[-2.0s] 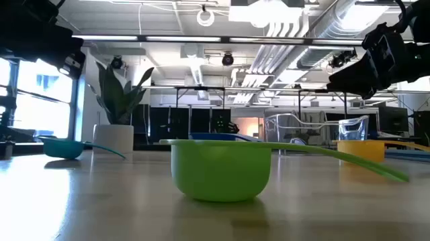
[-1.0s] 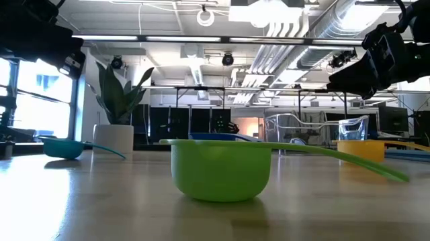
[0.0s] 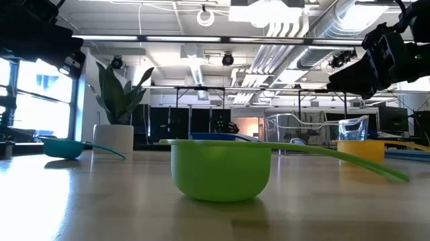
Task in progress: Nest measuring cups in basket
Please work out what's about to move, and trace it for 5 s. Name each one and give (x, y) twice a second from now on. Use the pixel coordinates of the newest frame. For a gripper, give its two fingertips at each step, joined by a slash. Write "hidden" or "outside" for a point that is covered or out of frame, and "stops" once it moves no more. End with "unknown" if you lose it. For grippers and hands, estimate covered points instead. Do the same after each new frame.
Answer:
robot's left gripper: (79, 41)/(70, 35) (79, 41)/(70, 35) (87, 42)/(79, 37) (94, 43)/(88, 36) (106, 40)/(104, 33) (107, 17)/(105, 10) outside (166, 2)/outside (206, 31)/(207, 27) (215, 66)/(216, 66) (218, 103)/(219, 103)
robot's right gripper: (329, 82)/(326, 89) (329, 82)/(326, 89) (329, 82)/(326, 89) (329, 82)/(326, 89) (329, 82)/(326, 89) (329, 82)/(326, 89) (329, 82)/(326, 89) (329, 82)/(326, 89) (327, 77)/(327, 89) (325, 72)/(326, 86) (325, 72)/(326, 86)

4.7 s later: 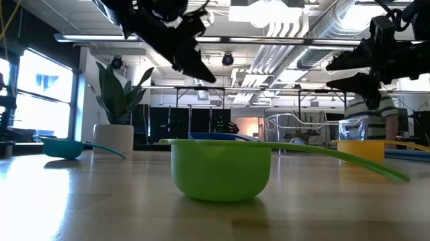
robot's left gripper: (216, 83)/(216, 83) (222, 108)/(223, 108) (219, 110)/(222, 110) (220, 109)/(223, 108) (226, 103)/(229, 102) (227, 118)/(231, 118) (225, 126)/(228, 127) (223, 130)/(226, 130) (220, 136)/(224, 136) (219, 139)/(223, 140) (221, 142)/(222, 142)

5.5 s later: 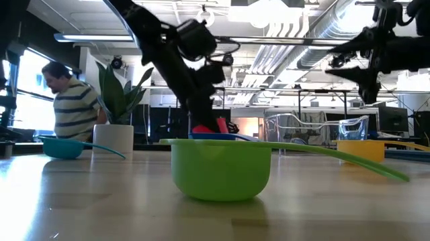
red measuring cup: (210, 133) (203, 107) (193, 95) (190, 91) stops
robot's left gripper: (218, 131)/(218, 131) (212, 99)/(212, 99) (197, 92)/(197, 92) (195, 88)/(195, 88) stops
robot's right gripper: (326, 53)/(324, 71) (331, 10)/(326, 30) (342, 10)/(343, 32) (385, 27)/(386, 49) outside outside outside outside outside outside outside

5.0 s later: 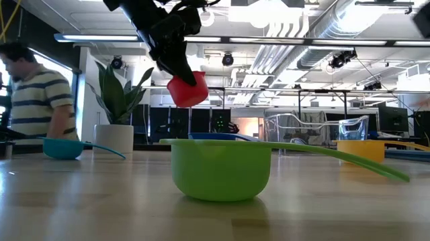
red measuring cup: (187, 90) (187, 90) (182, 96) (180, 98) (180, 98) (180, 98) (180, 98) (180, 98) (195, 81) (217, 50) (238, 28)
orange measuring cup: (428, 104) (375, 85) (294, 91) (277, 125) (278, 144) (277, 146) (276, 146) stops
robot's left gripper: (195, 85)/(195, 85) (194, 87)/(194, 87) (187, 94)/(187, 94) (186, 96)/(186, 96) (186, 96)/(186, 95) (186, 96)/(186, 95) (186, 96)/(186, 95) (186, 96)/(186, 95) (199, 75)/(199, 74) (227, 39)/(227, 38) (244, 15)/(245, 15)
robot's right gripper: outside (374, 80)/(374, 80) (298, 79)/(298, 79) (291, 121)/(291, 121) (291, 134)/(291, 134) (292, 137)/(292, 137) (291, 137)/(291, 137) (288, 136)/(294, 136) (283, 104)/(291, 106) (286, 62)/(294, 66) (292, 44)/(299, 48)

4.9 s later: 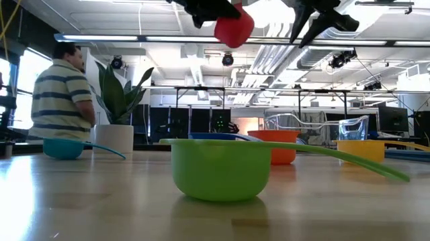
red measuring cup: (234, 26) (250, 46) (261, 78) (267, 100) (267, 110) (265, 112) (267, 111) (262, 114) (261, 115) (262, 114) (264, 129)
robot's left gripper: (241, 17)/(241, 16) (257, 39)/(258, 38) (269, 73)/(269, 73) (273, 104)/(273, 104) (271, 111)/(271, 111) stops
robot's right gripper: (292, 44)/(299, 48) (295, 48)/(303, 52) stops

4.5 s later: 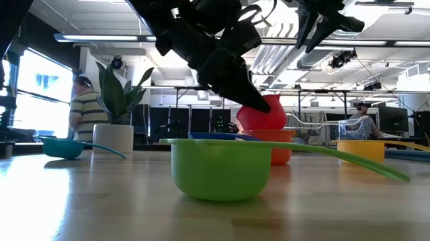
red measuring cup: (262, 114) (264, 129) (265, 143) stops
robot's left gripper: (270, 111)/(270, 111) (270, 112)/(269, 111) (264, 116)/(264, 117) (237, 89)/(238, 87) (191, 71)/(192, 66) (157, 73)/(157, 66) (140, 74)/(143, 68) (133, 70)/(135, 62) (182, 70)/(179, 65) (203, 118)/(198, 119) (211, 134)/(207, 138)
robot's right gripper: (298, 50)/(306, 53) (298, 50)/(306, 53) (298, 50)/(306, 53) (304, 49)/(312, 53) (336, 63)/(342, 67) (362, 87)/(368, 90) (375, 92)/(379, 96) (369, 92)/(370, 96) (361, 90)/(363, 95) stops

